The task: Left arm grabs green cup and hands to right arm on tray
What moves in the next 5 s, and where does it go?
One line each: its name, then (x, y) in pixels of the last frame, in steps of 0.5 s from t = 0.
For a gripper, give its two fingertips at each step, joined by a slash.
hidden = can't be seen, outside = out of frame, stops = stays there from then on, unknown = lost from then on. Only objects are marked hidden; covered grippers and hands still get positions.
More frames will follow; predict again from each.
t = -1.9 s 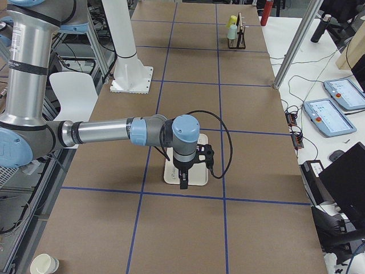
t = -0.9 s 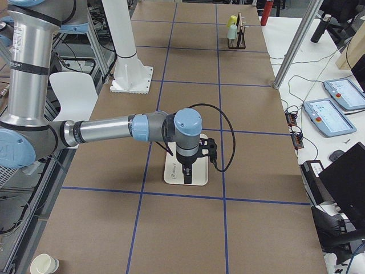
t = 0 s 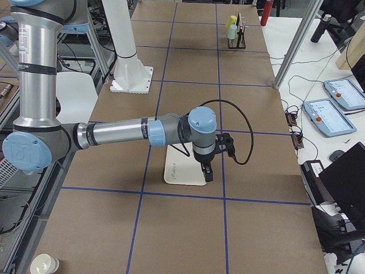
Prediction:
pale green cup: (232, 32) (232, 32) (232, 32) (232, 32) (232, 32) (232, 32) (232, 32) (236, 21) (234, 16) (231, 16) (225, 24)
robot's left gripper: outside (235, 6)/(234, 11) (236, 19)/(235, 25) (234, 24)/(233, 31) (233, 26)/(232, 33) (233, 28)/(232, 33) (234, 27)/(233, 31) (236, 17)/(235, 22) (232, 9)/(232, 13) (231, 12)/(232, 15) (227, 21)/(230, 21)
robot's right gripper: (203, 161)/(208, 180) (205, 162)/(211, 181) (205, 161)/(211, 180) (205, 160)/(211, 179) (205, 160)/(211, 179) (205, 160)/(211, 179) (205, 160)/(211, 179) (205, 159)/(211, 178) (208, 153)/(212, 172) (216, 134)/(217, 153) (227, 116)/(225, 134)

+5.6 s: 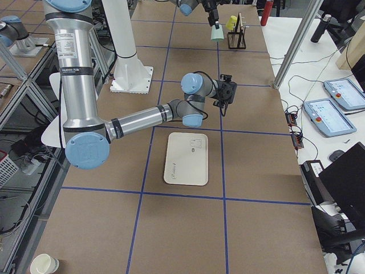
pale green cup: (217, 33) (209, 33) (200, 33) (195, 33) (195, 33) (195, 33) (195, 34) stops
robot's left gripper: (215, 33)/(218, 30) (206, 38)/(206, 33) (199, 37)/(200, 32) (193, 32)/(195, 25) (193, 31)/(195, 24) (194, 35)/(197, 28) (194, 35)/(196, 28) (192, 35)/(194, 28) stops
robot's right gripper: (232, 85)/(228, 102) (220, 58)/(218, 76) (208, 42)/(209, 58) (200, 38)/(201, 53) (192, 34)/(193, 46) (189, 30)/(190, 43) (190, 28)/(191, 41) (193, 27)/(194, 40) (195, 24)/(196, 38) (196, 25)/(196, 38) (193, 25)/(194, 35)

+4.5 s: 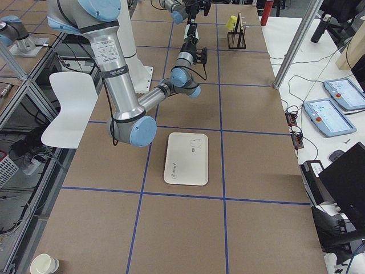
pale green cup: (191, 33) (192, 34) (193, 34) (194, 37) (203, 50) (217, 69) (216, 96) (210, 125) (203, 149) (197, 149) (192, 149)
robot's left gripper: (189, 36)/(192, 29) (189, 36)/(191, 29) (189, 36)/(192, 29) (189, 36)/(192, 26) (191, 36)/(194, 27) (204, 39)/(207, 34) (212, 30)/(213, 31) (214, 15)/(211, 20) outside/(208, 4) outside outside/(200, 0)
robot's right gripper: (196, 25)/(196, 38) (193, 25)/(194, 35) (192, 27)/(192, 32) (193, 33)/(193, 33) (201, 43)/(201, 43) (219, 64)/(219, 64) (225, 92)/(225, 93) (218, 125)/(218, 125) (204, 143)/(204, 144) (194, 142)/(194, 142) (191, 139)/(192, 142)

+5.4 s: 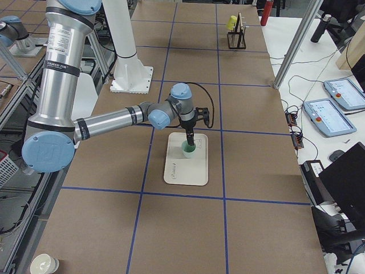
robot's left gripper: outside/(200, 0) outside/(199, 1) outside/(195, 1) outside outside outside stops
robot's right gripper: (192, 134)/(192, 145) (197, 132)/(199, 147) (209, 138)/(213, 154) (203, 164)/(207, 184) (195, 177)/(198, 197) (196, 177)/(197, 198) (196, 176)/(198, 196) (201, 172)/(203, 192) stops

